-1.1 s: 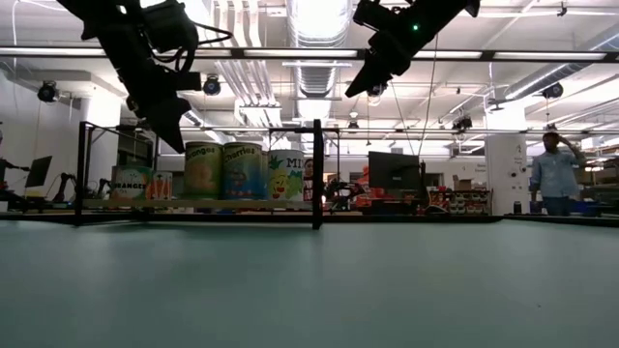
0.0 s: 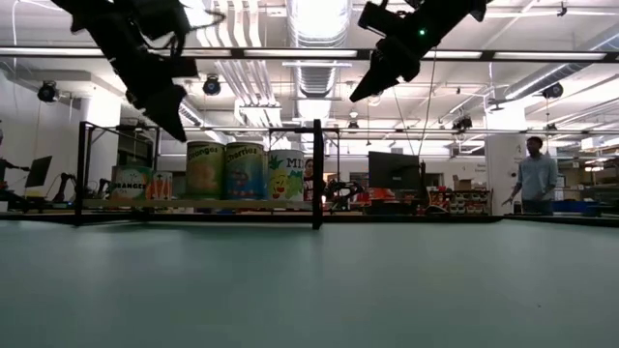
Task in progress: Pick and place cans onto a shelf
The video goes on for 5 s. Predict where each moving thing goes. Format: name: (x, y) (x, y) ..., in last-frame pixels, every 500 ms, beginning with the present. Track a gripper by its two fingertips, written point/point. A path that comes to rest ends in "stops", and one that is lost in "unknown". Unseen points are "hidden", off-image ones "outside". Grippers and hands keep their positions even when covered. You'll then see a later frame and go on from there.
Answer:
robot's left gripper: (184, 142)/(184, 142) (187, 85)/(187, 85) (169, 59)/(169, 59) (161, 65)/(161, 65) (159, 68)/(159, 68) (162, 83)/(162, 83) (168, 105)/(168, 105) (167, 99)/(167, 99) stops
robot's right gripper: (343, 98)/(343, 98) (380, 58)/(380, 58) (422, 57)/(422, 57) (461, 50)/(461, 50) (479, 76)/(479, 76) (477, 108)/(477, 108) (477, 110)/(477, 110) (476, 115)/(476, 115) stops

